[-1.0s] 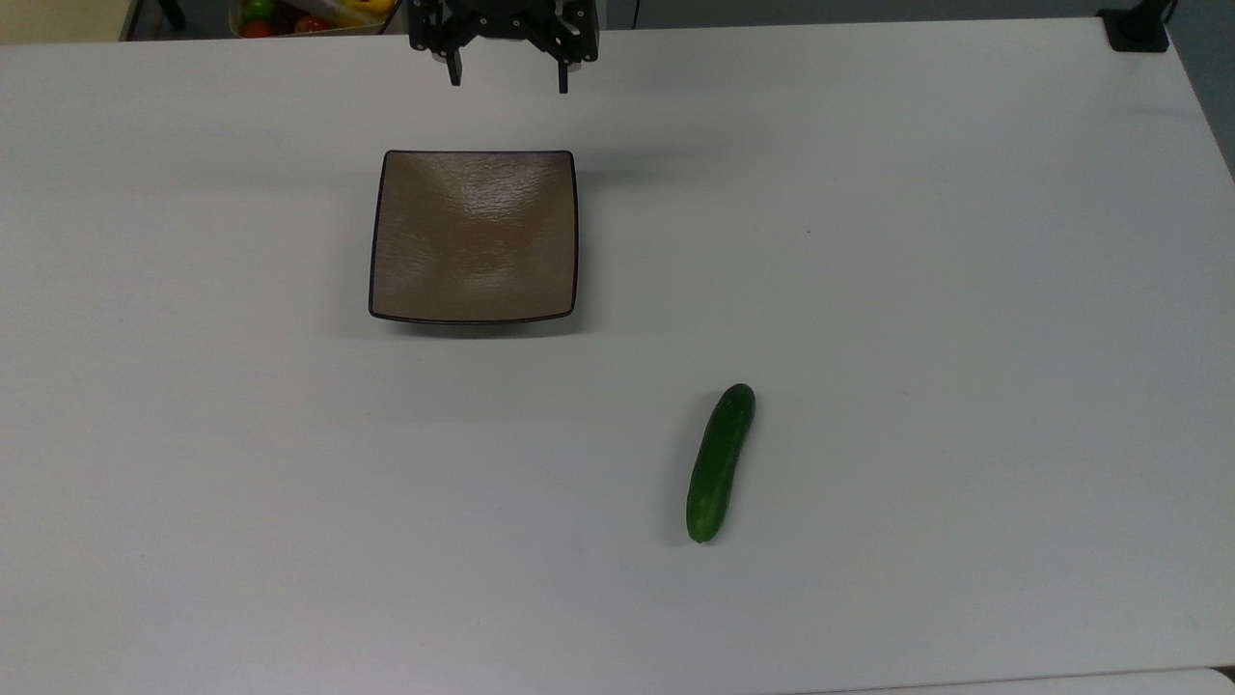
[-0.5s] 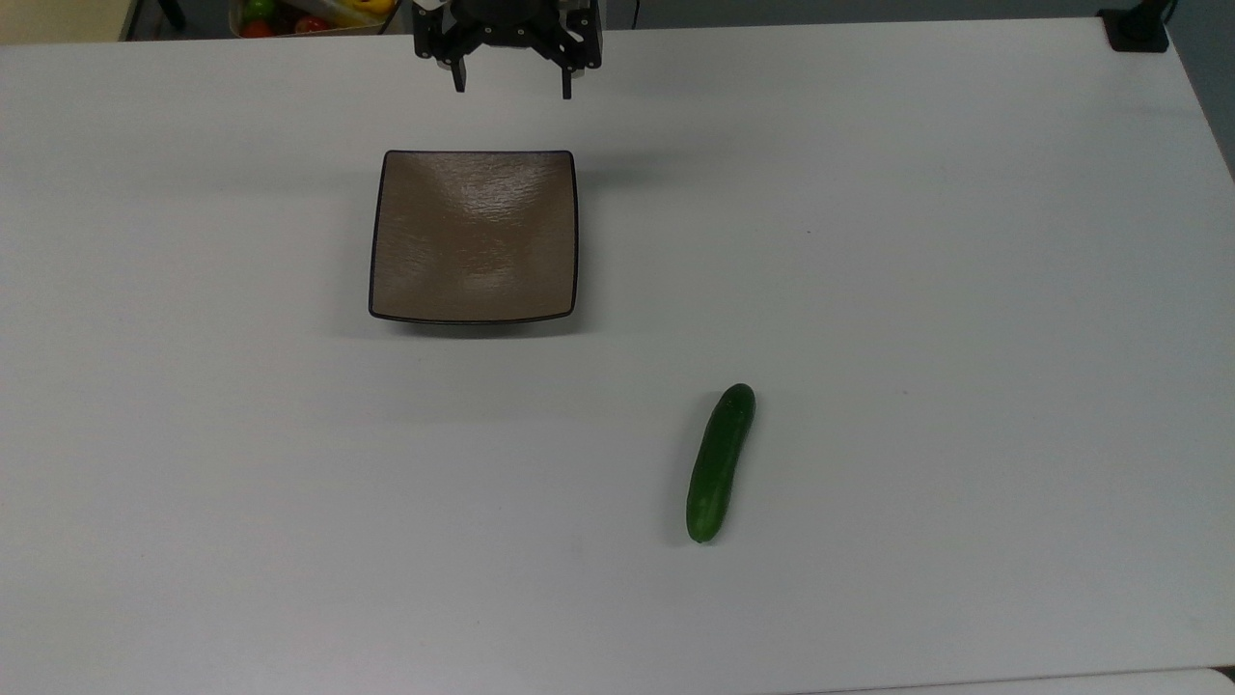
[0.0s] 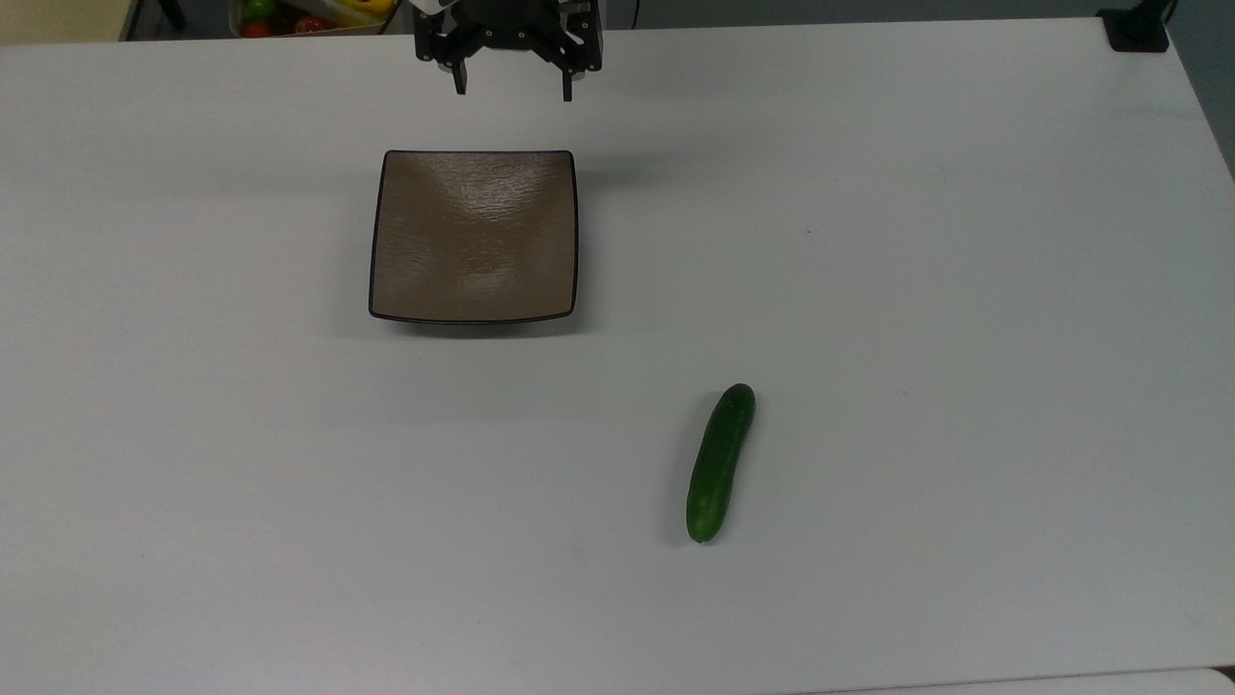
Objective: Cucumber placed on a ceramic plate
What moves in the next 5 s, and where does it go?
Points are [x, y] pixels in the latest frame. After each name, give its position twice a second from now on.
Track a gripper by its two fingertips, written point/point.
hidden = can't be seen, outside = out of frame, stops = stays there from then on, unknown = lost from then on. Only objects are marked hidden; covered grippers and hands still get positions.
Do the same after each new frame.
green cucumber: [718, 463] [718, 463] [718, 463] [718, 463] [718, 463] [718, 463] [708, 465] [697, 423] [627, 303] [554, 249] [515, 245]
gripper: [468, 90]/[564, 96] [507, 155]/[597, 179] [601, 239]/[688, 275] [641, 359]/[723, 400] [672, 404]/[749, 446] [682, 418]/[753, 454] [698, 437]/[732, 454] [686, 402]/[724, 417] [608, 265]/[648, 272] [529, 214]/[568, 217] [512, 208]/[566, 214]

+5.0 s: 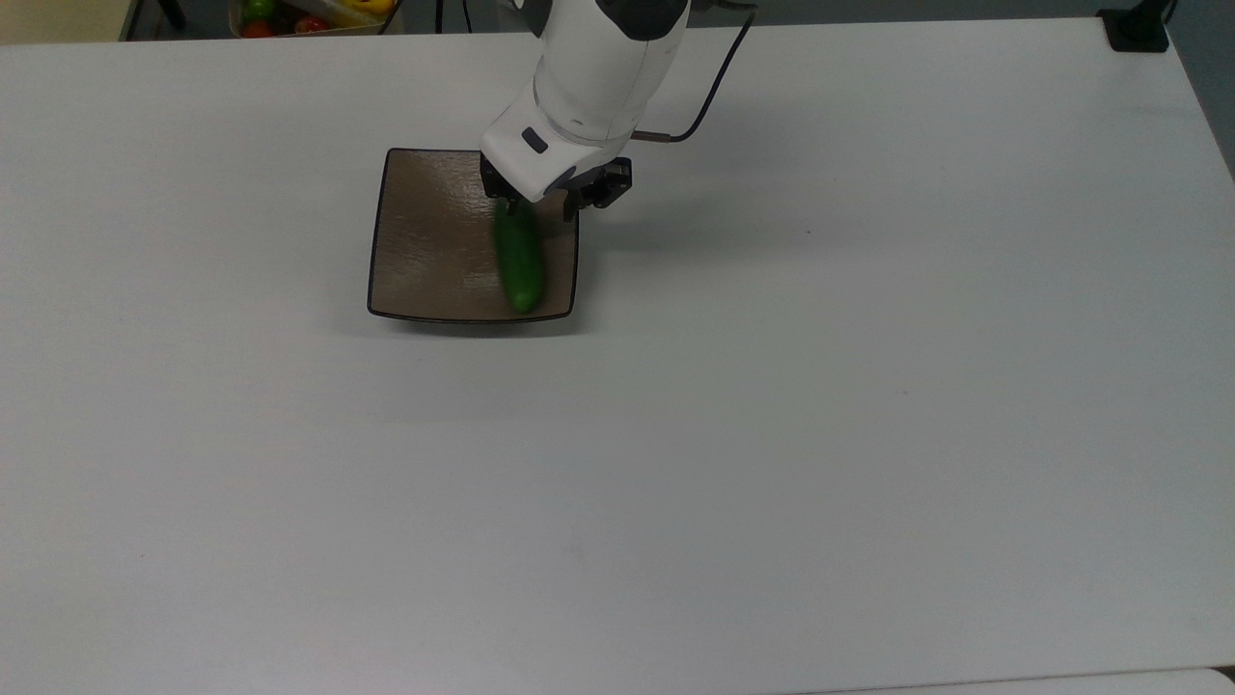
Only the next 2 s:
green cucumber: [517, 245] [458, 246] [469, 243] stops
gripper: [513, 208]/[565, 214] [493, 194]/[580, 205] [431, 108]/[531, 114] [422, 64]/[523, 61] [446, 72]/[545, 70]

